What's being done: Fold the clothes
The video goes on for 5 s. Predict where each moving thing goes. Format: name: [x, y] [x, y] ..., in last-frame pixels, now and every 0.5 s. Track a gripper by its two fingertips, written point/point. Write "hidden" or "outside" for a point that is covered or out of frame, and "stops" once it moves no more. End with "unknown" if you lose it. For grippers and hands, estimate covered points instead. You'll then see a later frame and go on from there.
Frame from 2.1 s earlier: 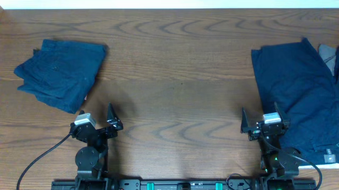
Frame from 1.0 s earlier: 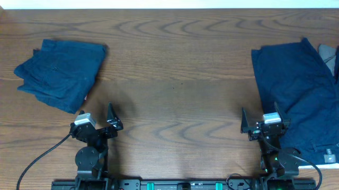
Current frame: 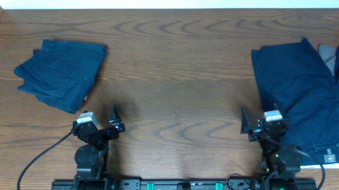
navy blue shorts: [305, 100] [304, 99] [303, 99] [302, 98] [302, 96] [288, 88] [263, 80] [257, 78] [257, 78] [249, 74] [229, 63]
grey shorts: [314, 111] [313, 111] [313, 111] [313, 111] [308, 109] [294, 104] [282, 99] [281, 99] [281, 99] [280, 99] [276, 99]
robot's left gripper: [87, 111]/[113, 106] [87, 107]/[114, 100] [101, 104]/[126, 98] [101, 104]/[127, 98] [102, 104]/[127, 98] [102, 102]/[127, 96] [101, 93]/[126, 87] [126, 97]/[148, 90] [180, 109]/[199, 102] [207, 112]/[208, 111] [162, 53]/[162, 52]
robot's right gripper: [243, 109]/[273, 104] [245, 96]/[274, 92] [254, 89]/[275, 88] [262, 87]/[268, 87] [285, 69]/[285, 69] [261, 42]/[261, 42] [203, 41]/[229, 38] [274, 71]/[305, 77] [289, 80]/[320, 90] stops

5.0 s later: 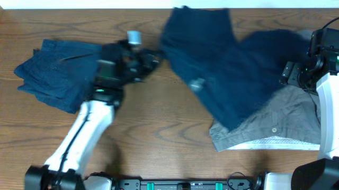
navy blue shorts: [229, 63] [179, 66] [176, 66] [171, 71] [165, 79] [164, 81] stops
grey shorts: [276, 99] [276, 99] [276, 99] [276, 99] [276, 99] [285, 104] [306, 118] [311, 121] stops
robot's left gripper: [162, 53]/[162, 52] [110, 59]/[120, 45] [151, 116]/[169, 103] [174, 131]/[175, 130] [118, 128]/[118, 128] [120, 129]/[121, 128] [126, 132]/[126, 131] [118, 141]/[134, 127] [124, 153]/[136, 135] [128, 143]/[131, 138] [130, 143]/[130, 142]
robot's right gripper: [288, 79]/[319, 90] [287, 79]/[318, 90] [281, 78]/[311, 88] [281, 78]/[310, 88] [274, 87]/[276, 87] [258, 95]/[258, 95] [314, 111]/[315, 112] [293, 81]/[307, 90] [261, 98]/[273, 108] [242, 110]/[255, 119] [233, 116]/[245, 125]

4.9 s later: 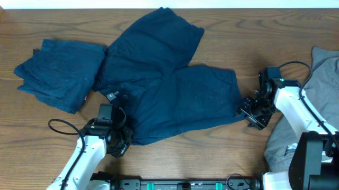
navy blue shorts: [164, 82] [164, 84] [175, 85] [193, 86] [193, 83] [185, 81] [179, 82] [179, 82] [179, 83] [178, 87] [172, 91]
robot's left gripper: [130, 142]/[130, 142] [130, 147]/[131, 146] [139, 142]/[139, 142] [142, 135]/[142, 135] [131, 107]/[131, 107] [118, 98]/[120, 95] [110, 108]/[119, 92] [115, 117]/[127, 100] [128, 109]/[131, 107] [130, 107]/[131, 107] [129, 88]/[129, 88]
robot's right gripper: [235, 116]/[247, 126] [236, 127]/[236, 127] [263, 110]/[263, 110] [290, 93]/[290, 93] [261, 45]/[261, 45] [227, 34]/[229, 34] [217, 63]/[230, 63] [230, 84]/[245, 84] [237, 69]/[251, 70] [207, 85]/[209, 85] [157, 116]/[159, 115]

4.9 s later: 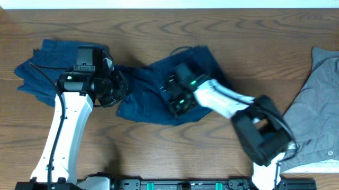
navy blue shorts: [174, 89] [167, 96] [174, 99] [186, 100] [192, 101] [195, 103] [194, 107] [191, 109] [195, 102] [194, 103] [200, 105]
robot's left gripper: [129, 90]/[129, 90] [130, 81]/[131, 80] [141, 83]/[141, 83] [176, 82]/[177, 81] [200, 83]/[208, 80] [172, 52]/[185, 48] [166, 72]/[179, 70] [151, 114]/[163, 113] [155, 101]/[178, 95] [156, 79]/[178, 79] [182, 92]/[188, 93]
robot's right gripper: [167, 114]/[168, 113] [161, 115]/[168, 111] [212, 105]/[219, 104] [214, 115]/[220, 114] [217, 120]/[224, 119] [232, 84]/[245, 86] [199, 119]/[210, 118] [218, 117]/[229, 119] [218, 92]/[233, 94] [224, 100]/[243, 102] [226, 103]/[246, 105]

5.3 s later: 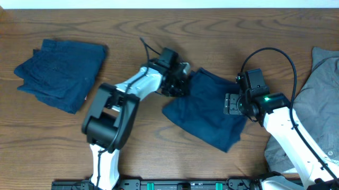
navy blue shorts: [207, 108] [111, 49] [57, 61] [69, 71] stops
stack of folded navy clothes: [61, 73] [61, 73] [52, 79] stops
robot's left gripper: [187, 92]/[188, 92] [91, 45]/[92, 45] [24, 75]/[25, 73] [17, 84]/[27, 64] [86, 63]/[105, 50] [109, 117]/[136, 112] [94, 115]/[123, 110] [84, 133]/[113, 130] stops
robot's right gripper: [226, 104]/[247, 106] [227, 105]/[248, 107] [227, 105]/[249, 107] [227, 105]/[249, 107] [221, 99]/[246, 101] [239, 102]/[265, 107] [252, 104]/[281, 108] [253, 118]/[283, 122] [252, 126]/[282, 130] [247, 106]/[278, 101] [239, 109]/[268, 103]

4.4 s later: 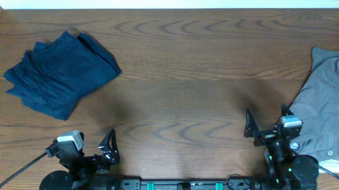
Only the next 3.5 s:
robot's left gripper: [84, 133]/[113, 130] [84, 133]/[113, 130] [84, 133]/[113, 130] [84, 133]/[113, 130] [90, 125]/[117, 120] [85, 108]/[112, 104] stops
robot's right gripper: [248, 109]/[279, 104] [239, 109]/[268, 103] stops

